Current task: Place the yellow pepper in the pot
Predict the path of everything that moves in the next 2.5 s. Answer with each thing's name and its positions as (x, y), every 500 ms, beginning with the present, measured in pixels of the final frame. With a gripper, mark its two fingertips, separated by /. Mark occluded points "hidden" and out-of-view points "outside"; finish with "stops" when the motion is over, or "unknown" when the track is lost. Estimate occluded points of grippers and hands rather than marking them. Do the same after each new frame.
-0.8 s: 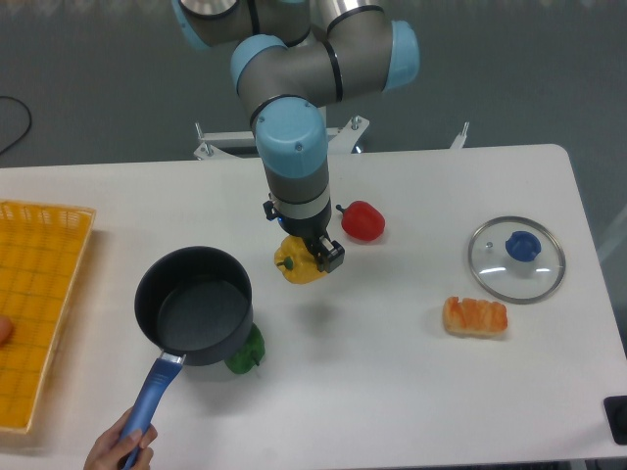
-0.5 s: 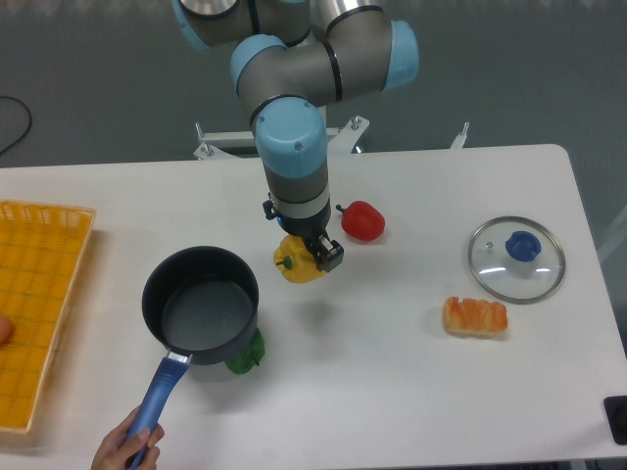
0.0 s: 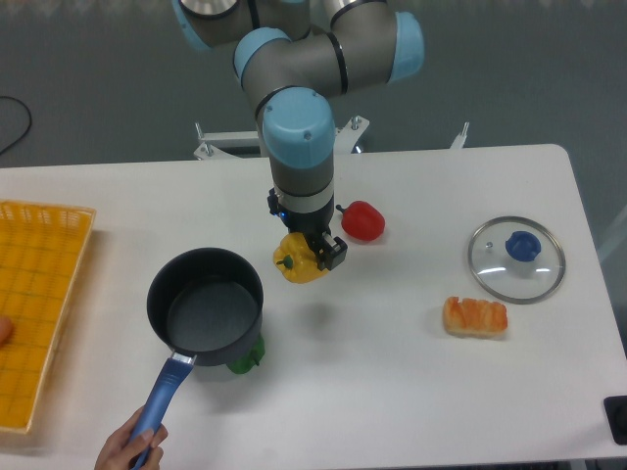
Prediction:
yellow pepper: (300, 258) (290, 266) (252, 275) (217, 277) (207, 295) (205, 306)
gripper: (333, 267)/(308, 243) (326, 276)/(299, 252) (290, 284)/(258, 263) (247, 289)/(215, 268) (236, 291)/(192, 260) (238, 290)/(192, 258)

